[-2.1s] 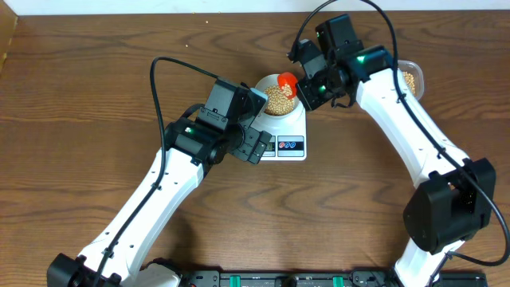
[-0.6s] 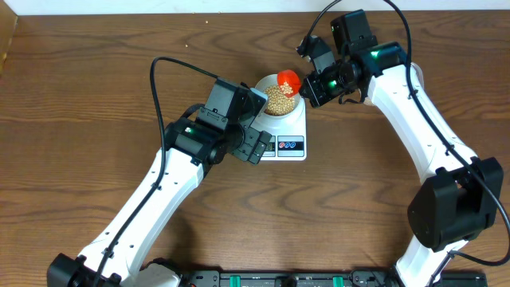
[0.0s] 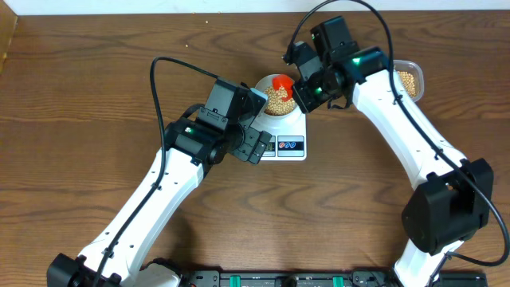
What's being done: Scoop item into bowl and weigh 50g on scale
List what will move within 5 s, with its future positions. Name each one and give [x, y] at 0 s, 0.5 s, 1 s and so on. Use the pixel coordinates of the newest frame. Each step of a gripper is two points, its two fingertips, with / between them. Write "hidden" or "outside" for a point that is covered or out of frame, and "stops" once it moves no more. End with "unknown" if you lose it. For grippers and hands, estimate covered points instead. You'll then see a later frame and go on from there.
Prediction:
red plastic scoop: [292, 89] [295, 87] [299, 85] [300, 84] [300, 84] [308, 79] [370, 73] [418, 70] [411, 78] hidden [392, 78]
robot's right gripper: [295, 96]/[295, 96] [297, 95]/[297, 95] [301, 92]/[301, 92] [304, 90]/[304, 90] [304, 90]/[304, 90] [316, 84]/[316, 84] [373, 70]/[373, 70] [431, 80]/[431, 80] [404, 84]/[404, 84] [394, 80]/[394, 80] [389, 74]/[389, 74]

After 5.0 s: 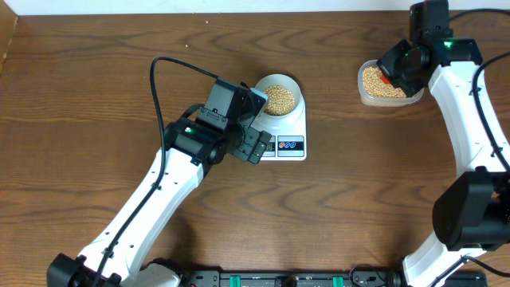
red plastic scoop: [392, 78] [389, 90] [389, 95] stops
robot's right gripper: [389, 74]/[389, 74] [384, 86]/[390, 95] [376, 84]/[398, 115] [380, 88]/[415, 102] [395, 137]/[441, 141] [406, 131]/[456, 134] [393, 141]/[442, 136] [380, 162]/[425, 157] stops

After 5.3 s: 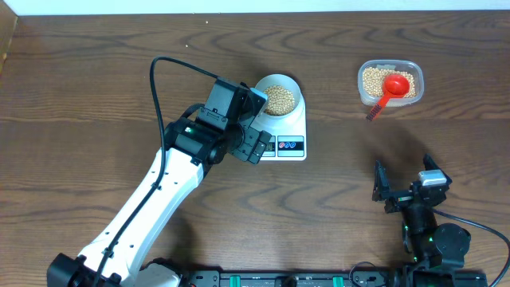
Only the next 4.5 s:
robot's left gripper: [232, 122]/[264, 141] [232, 122]/[264, 141] [232, 122]/[264, 141] [232, 122]/[264, 141] [206, 103]/[243, 121] [158, 125]/[200, 134] [155, 149]/[195, 155] [151, 158]/[191, 162] stops

